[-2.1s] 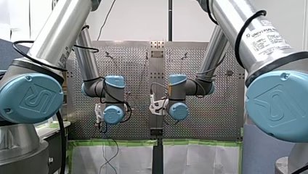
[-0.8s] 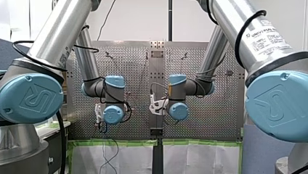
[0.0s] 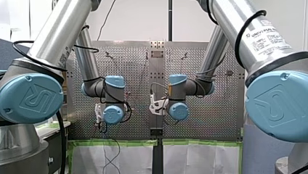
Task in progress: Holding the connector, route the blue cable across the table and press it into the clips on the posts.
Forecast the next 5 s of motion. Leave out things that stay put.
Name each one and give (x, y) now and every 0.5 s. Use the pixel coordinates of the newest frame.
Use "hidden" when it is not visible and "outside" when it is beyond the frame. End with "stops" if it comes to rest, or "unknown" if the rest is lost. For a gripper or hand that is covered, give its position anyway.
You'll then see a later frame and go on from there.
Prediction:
blue cable with connector: (115, 125) (115, 125) (115, 125) (115, 125) (115, 125) (115, 126) (113, 127) (112, 128) (112, 126) (109, 121) (107, 115)
robot's left gripper: (125, 105) (125, 105) (125, 105) (125, 105) (125, 105) (126, 105) (123, 110) (120, 112) (124, 106) (115, 93) (109, 81)
robot's right gripper: (165, 104) (165, 104) (165, 104) (165, 104) (165, 104) (163, 110) (165, 115) (167, 120) (162, 112) (152, 91) (148, 74)

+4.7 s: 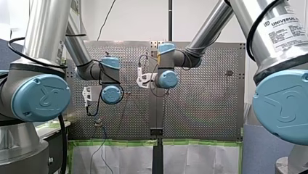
blue cable with connector: (108, 118) (106, 113) (105, 109) (105, 106) (104, 103) (99, 99) (99, 98) (99, 97) (99, 97) (100, 96) (102, 96)
robot's left gripper: (110, 90) (109, 76) (110, 69) (109, 69) (105, 60) (101, 55) (99, 53) (98, 55) (98, 54) (99, 59) (98, 60)
robot's right gripper: (150, 82) (147, 71) (143, 67) (137, 57) (135, 56) (135, 50) (134, 51) (133, 53) (132, 54) (136, 54) (138, 54)

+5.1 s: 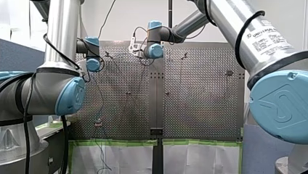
blue cable with connector: (102, 96) (102, 96) (102, 96) (102, 96) (102, 96) (103, 96) (103, 96) (103, 96) (104, 97) (106, 99) (107, 101)
robot's left gripper: (97, 60) (96, 61) (100, 63) (101, 57) (108, 53) (112, 53) (115, 52) (117, 56) (115, 59) (112, 67) (113, 78)
robot's right gripper: (138, 54) (138, 55) (137, 55) (137, 55) (138, 56) (138, 56) (139, 56) (139, 56) (138, 56) (139, 63) (143, 73)

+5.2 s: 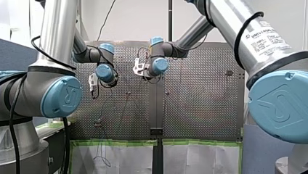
robot's left gripper: (114, 82) (117, 88) (118, 97) (118, 99) (119, 97) (119, 96) (119, 98) (119, 94) (120, 93) (119, 94) (117, 94)
robot's right gripper: (144, 77) (143, 88) (144, 94) (147, 94) (147, 94) (147, 93) (147, 93) (147, 91) (148, 91) (150, 91) (152, 91)

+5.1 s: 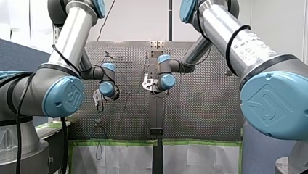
robot's left gripper: (116, 95) (118, 96) (121, 92) (128, 84) (135, 83) (138, 88) (139, 94) (140, 99) (140, 99) (141, 94) (141, 82)
robot's right gripper: (153, 91) (155, 92) (156, 92) (157, 93) (158, 93) (158, 93) (159, 93) (159, 93) (160, 93) (160, 86) (163, 77)

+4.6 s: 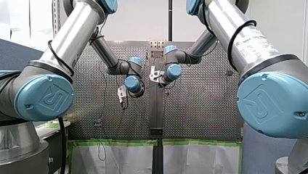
blue cable with connector: (110, 96) (110, 92) (111, 88) (112, 84) stops
robot's left gripper: (141, 92) (141, 81) (142, 69) (140, 55) (140, 55) (140, 55) (139, 60) (137, 60) (137, 63) (140, 59) (143, 53)
robot's right gripper: (160, 85) (163, 76) (164, 61) (166, 46) (166, 47) (166, 53) (169, 54) (172, 56) (173, 55) (175, 54) (176, 54)

